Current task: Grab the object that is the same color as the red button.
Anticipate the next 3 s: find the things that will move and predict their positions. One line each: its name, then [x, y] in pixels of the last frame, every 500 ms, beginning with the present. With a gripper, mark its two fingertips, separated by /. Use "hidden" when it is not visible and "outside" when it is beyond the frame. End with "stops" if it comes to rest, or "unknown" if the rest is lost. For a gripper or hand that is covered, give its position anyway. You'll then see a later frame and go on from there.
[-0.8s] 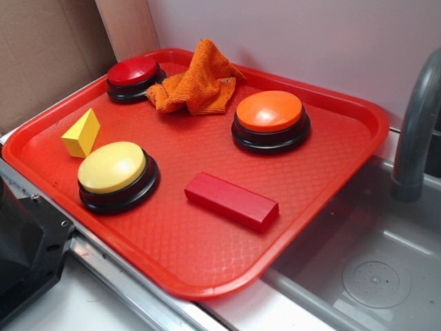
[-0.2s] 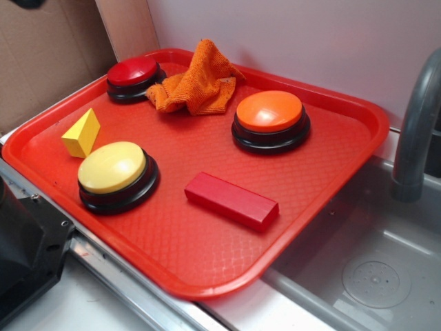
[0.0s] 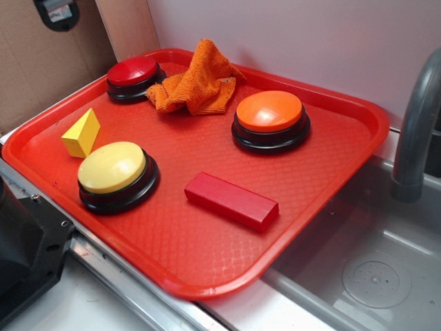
red rectangular block: [232, 202] [232, 202] [232, 202] [231, 202] [215, 180] [195, 153] [183, 137]
robot's right gripper: outside/[74, 21] [158, 45]/[137, 92] [232, 137]/[183, 169] [252, 195]/[197, 218] [250, 199]/[205, 231] [233, 196]/[205, 222] [152, 86]/[141, 115]

